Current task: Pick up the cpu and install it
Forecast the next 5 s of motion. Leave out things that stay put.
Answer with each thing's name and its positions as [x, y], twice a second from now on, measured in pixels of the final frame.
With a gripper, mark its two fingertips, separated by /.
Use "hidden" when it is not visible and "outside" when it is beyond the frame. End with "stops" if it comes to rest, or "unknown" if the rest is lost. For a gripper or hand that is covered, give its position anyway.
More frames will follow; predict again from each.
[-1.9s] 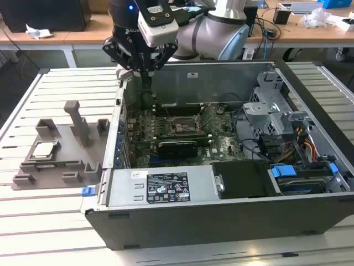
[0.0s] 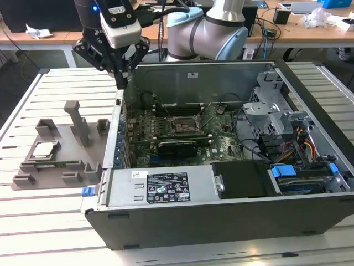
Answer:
gripper: [126, 87]/[126, 87] [124, 87]/[123, 87] [122, 87]/[122, 87] [119, 87]/[119, 87] [117, 87]/[116, 87] [115, 87]/[115, 87] [114, 87]/[114, 87] [113, 87]/[112, 87] [109, 87]/[108, 87] [104, 88]/[103, 88] [101, 88]/[101, 88]

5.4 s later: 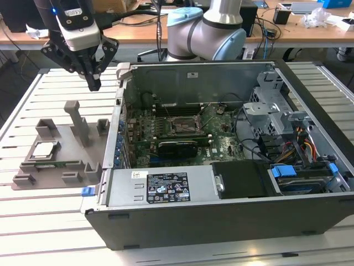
gripper: [99, 88]/[99, 88] [97, 88]/[97, 88] [95, 88]/[95, 88] [93, 88]/[93, 88] [91, 89]/[91, 89] [90, 89]/[90, 89] [89, 89]/[88, 89] [87, 89]/[86, 89] [84, 89]/[84, 89] [82, 89]/[81, 89] [79, 89]/[79, 89]

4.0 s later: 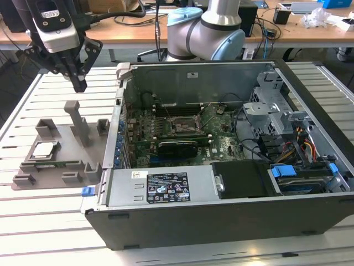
gripper: [84, 89]/[84, 89] [82, 89]/[81, 89] [79, 89]/[79, 89] [76, 89]/[76, 89] [75, 89]/[74, 89] [71, 90]/[71, 90] [64, 90]/[64, 90] [59, 90]/[59, 90] [56, 90]/[56, 90] [54, 90]/[53, 90] [51, 91]/[51, 91]

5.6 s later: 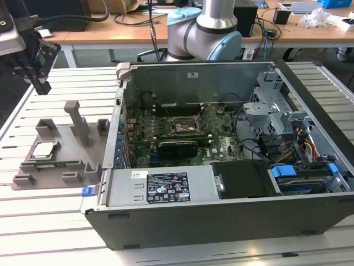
gripper: [48, 91]/[48, 91] [45, 91]/[44, 91] [42, 91]/[42, 91] [39, 90]/[39, 90] [31, 89]/[30, 89] [22, 89]/[22, 89] [18, 90]/[18, 90] [8, 92]/[8, 92] stops

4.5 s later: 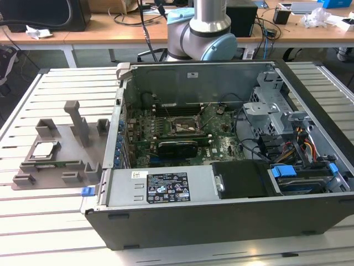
gripper: [6, 92]/[6, 92] [6, 92]/[6, 92] [10, 92]/[2, 92] [18, 91]/outside [19, 91]/outside [21, 94]/outside [23, 96]/outside [24, 98]/outside [25, 100]/outside [26, 102]/outside [27, 103]/outside

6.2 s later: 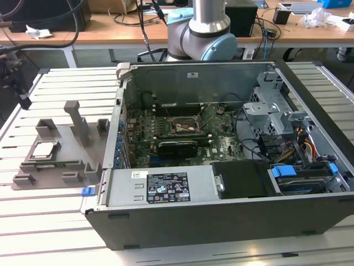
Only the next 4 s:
gripper: [28, 105]/[1, 106] [29, 106]/[2, 107] [29, 107]/[2, 107] [30, 108]/[3, 108] [30, 108]/[3, 109] [30, 109]/[4, 109] [31, 110]/[4, 110] stops

